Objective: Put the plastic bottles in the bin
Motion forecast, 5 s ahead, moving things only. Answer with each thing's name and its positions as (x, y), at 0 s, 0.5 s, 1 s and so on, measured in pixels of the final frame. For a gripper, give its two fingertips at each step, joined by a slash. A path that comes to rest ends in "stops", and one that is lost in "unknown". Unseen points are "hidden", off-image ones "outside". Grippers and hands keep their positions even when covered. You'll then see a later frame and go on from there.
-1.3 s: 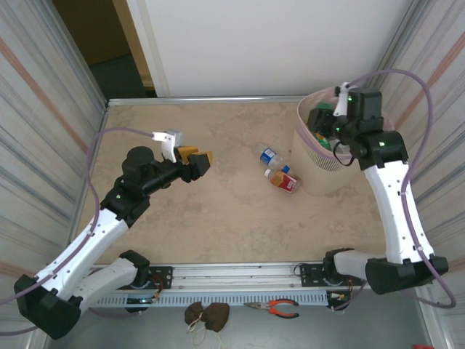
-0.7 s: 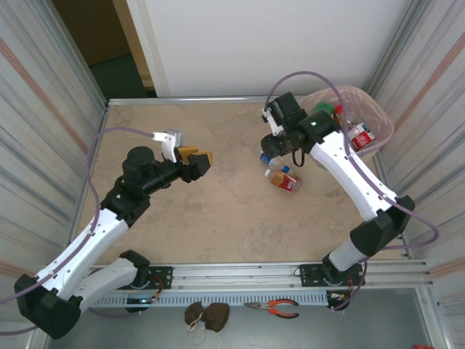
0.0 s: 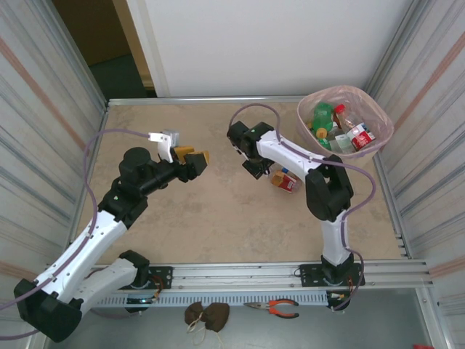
amber tea bottle with red label: (283, 181) (283, 181) (283, 181) (283, 181) (283, 181) (283, 181) (283, 177) (287, 162) (293, 142) (307, 131) (332, 133)
robot's right gripper: (260, 172)/(268, 164) (260, 179)/(267, 170) (263, 179)/(269, 170) (263, 179)/(269, 170) (263, 179)/(269, 171) (265, 180)/(271, 172) (266, 176)/(270, 170) (261, 158)/(266, 153) (272, 126)/(279, 124) (324, 92)/(330, 93) (364, 99)/(368, 105)

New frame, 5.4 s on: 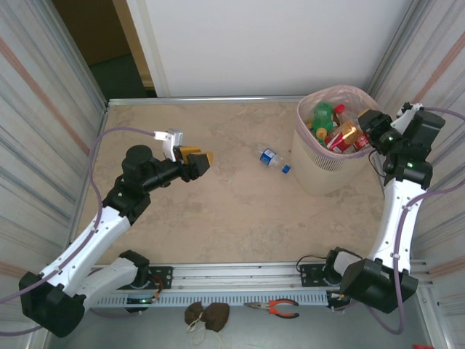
amber tea bottle with red label: (344, 137) (341, 140) (339, 143) (337, 145) (337, 145) hidden (337, 145) stops
clear bottle with blue label: (272, 159) (272, 159) (272, 159) (272, 159) (272, 159) (272, 159) (272, 159) (271, 159) (267, 154) (262, 142) (268, 124)
robot's right gripper: (362, 115)/(365, 121) (352, 120)/(356, 126) (347, 121)/(357, 131) (342, 115)/(354, 122) (292, 118)/(304, 119) (264, 134)/(275, 128) (256, 147)/(267, 137) (256, 159)/(269, 148) (259, 160)/(269, 152) (252, 151)/(263, 144) (244, 113)/(257, 107)

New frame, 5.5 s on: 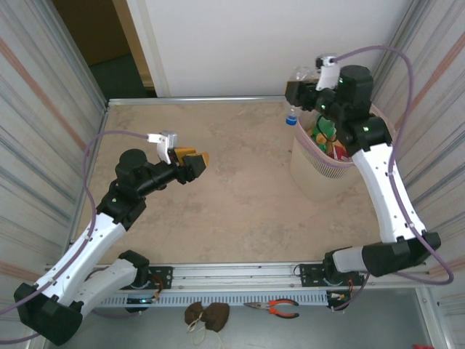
amber tea bottle with red label: (337, 145) (337, 145) hidden (339, 146) (339, 146) (339, 146) (339, 146) (339, 146) (339, 146) (339, 146) (340, 136)
clear bottle with blue label: (297, 95) (313, 100) (312, 115) (311, 117) (309, 120) (309, 123) (309, 124) (309, 124) (309, 124) (309, 124) (312, 113)
white bin with pink liner: (339, 144) (339, 144) (339, 144) (339, 144) (339, 144) (339, 144) (339, 144) (339, 144) (339, 144) (339, 144) (342, 134)
robot's left gripper: (196, 151)/(208, 156) (196, 150)/(208, 156) (197, 152)/(208, 157) (197, 151)/(209, 156) (197, 151)/(209, 156) (197, 150)/(209, 155) (196, 151)/(208, 157) (184, 156)/(201, 162) (161, 163)/(186, 170) (148, 178)/(176, 183) (140, 181)/(166, 185)
robot's right gripper: (289, 84)/(303, 82) (309, 90)/(324, 90) (302, 108)/(319, 109) (313, 83)/(333, 84) (315, 97)/(323, 98) (309, 114)/(317, 114) (313, 110)/(327, 112) (327, 129)/(353, 129) (329, 179)/(360, 181) (317, 189)/(345, 191) (315, 182)/(341, 185)

